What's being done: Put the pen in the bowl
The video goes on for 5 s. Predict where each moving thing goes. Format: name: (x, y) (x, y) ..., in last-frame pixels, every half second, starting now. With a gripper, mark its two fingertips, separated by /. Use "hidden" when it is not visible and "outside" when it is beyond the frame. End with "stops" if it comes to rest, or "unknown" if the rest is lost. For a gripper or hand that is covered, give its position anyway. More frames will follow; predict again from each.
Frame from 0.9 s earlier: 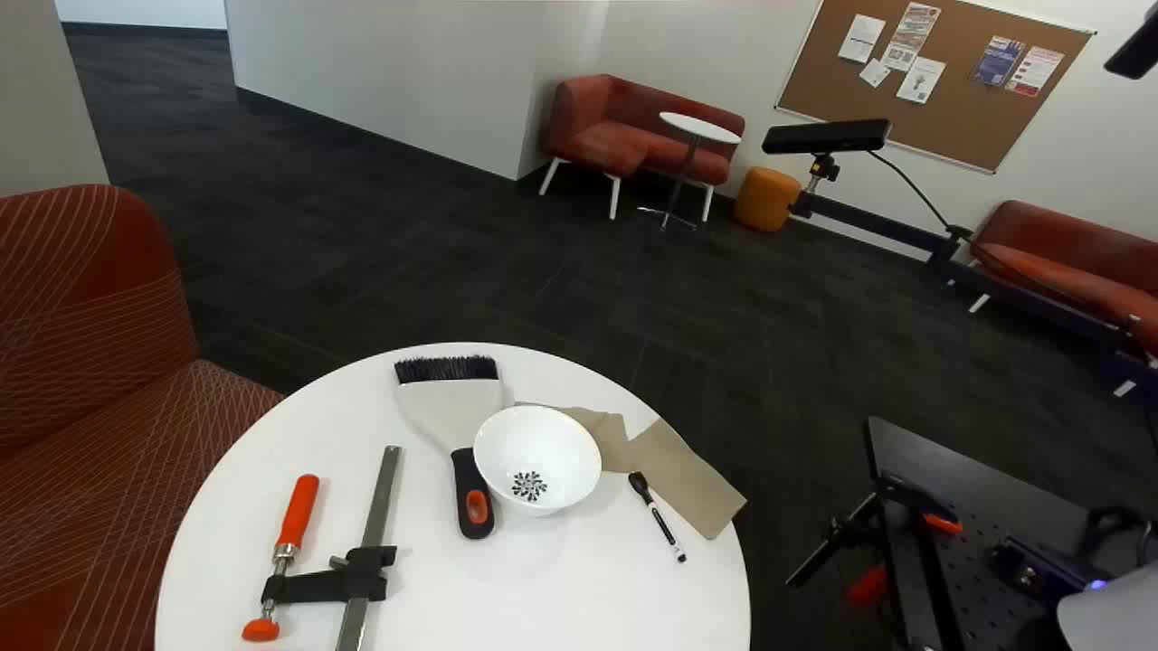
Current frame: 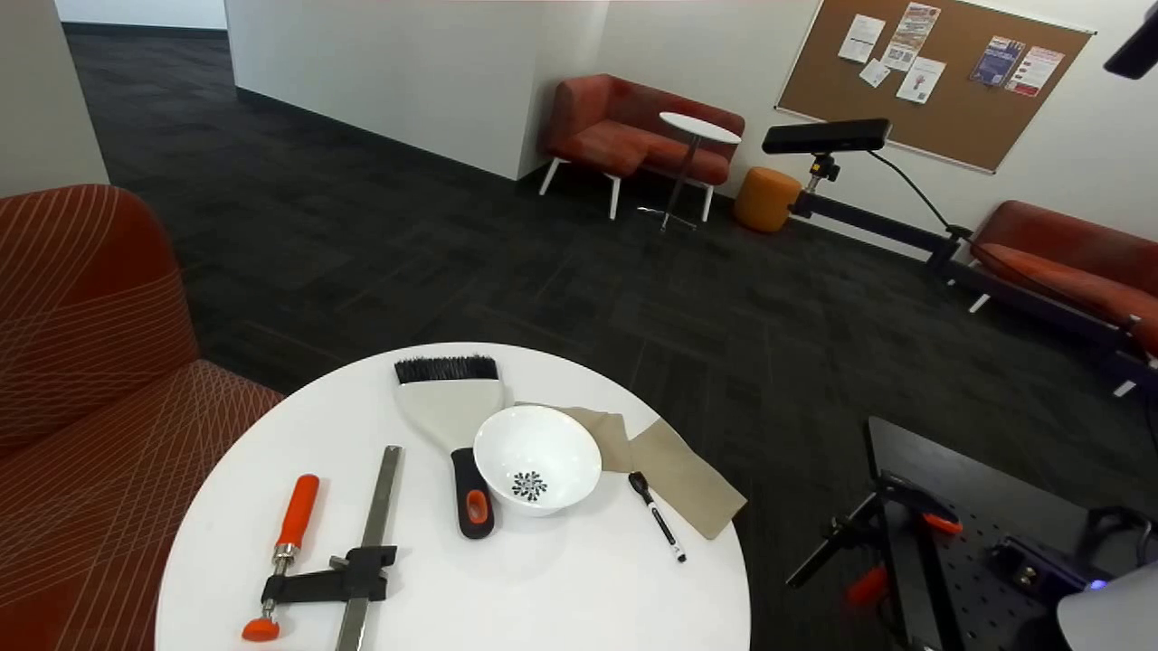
gripper: (1114, 73)/outside (1032, 157)/(1087, 208) (886, 277)/(891, 324) (817, 347)/(801, 395) (816, 344)/(799, 390) (779, 395)/(747, 434) (725, 451)/(679, 478) (691, 483)/(641, 509) (681, 502)/(630, 528) (667, 511)/(629, 529) (650, 515)/(640, 519)

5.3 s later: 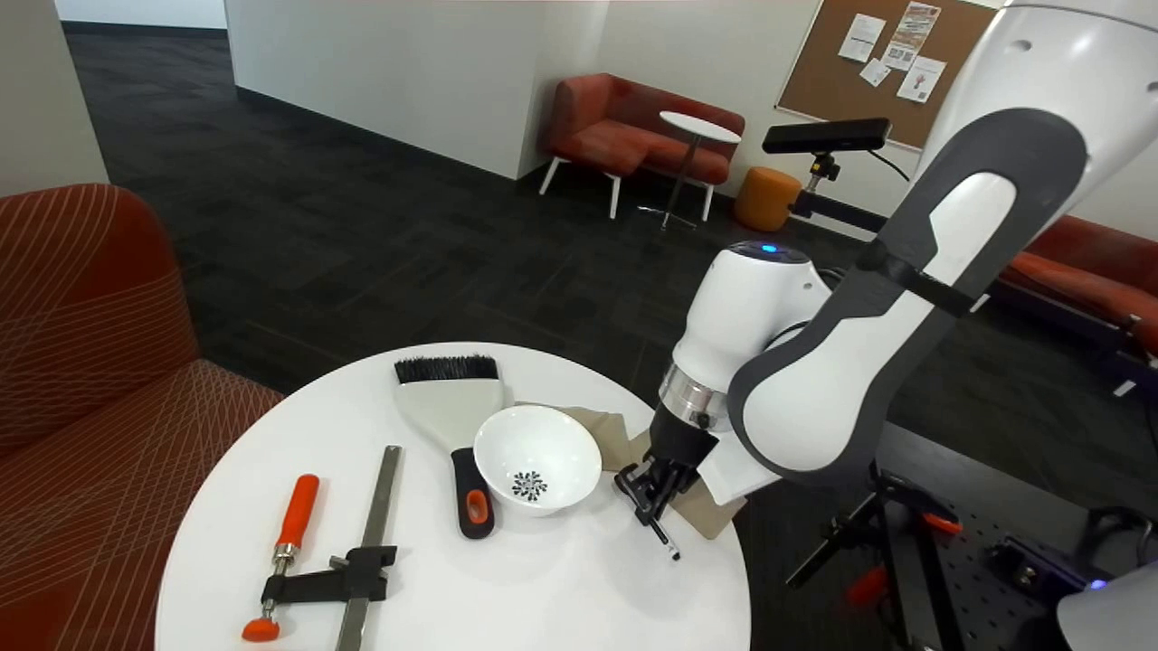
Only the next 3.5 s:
black and white marker pen: (648, 515) (675, 478) (646, 427) (604, 424) (563, 421) (539, 439) (534, 454) (534, 454)
gripper: (650, 514)/(644, 517) (680, 475)/(673, 478) (647, 426)/(640, 429) (584, 386)/(576, 388) (554, 403)/(546, 405) (550, 422)/(536, 428) (565, 403)/(515, 422) (582, 387)/(520, 406)

